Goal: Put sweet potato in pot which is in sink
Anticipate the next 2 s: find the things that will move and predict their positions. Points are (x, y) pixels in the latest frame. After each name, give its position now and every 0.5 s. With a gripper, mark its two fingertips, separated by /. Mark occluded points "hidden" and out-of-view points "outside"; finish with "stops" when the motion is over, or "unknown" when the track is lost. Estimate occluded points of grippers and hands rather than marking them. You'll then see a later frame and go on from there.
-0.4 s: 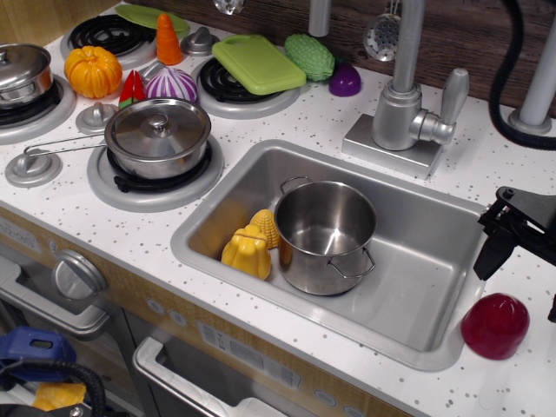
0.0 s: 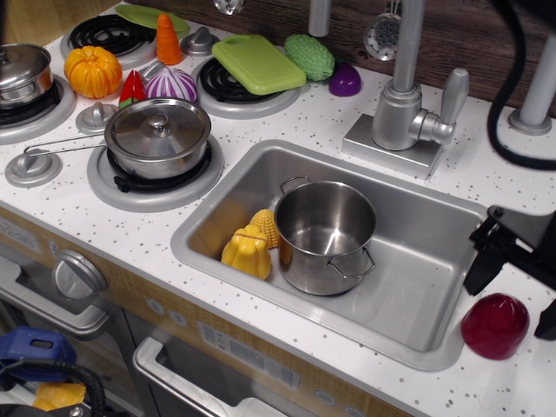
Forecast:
dark red toy sweet potato: (495, 326) (493, 324) (488, 319) (404, 226) (325, 155)
black robot gripper: (470, 291)/(542, 336) (458, 304)/(528, 344) (455, 308)/(518, 341) (378, 212)/(428, 253) (307, 142)/(344, 181)

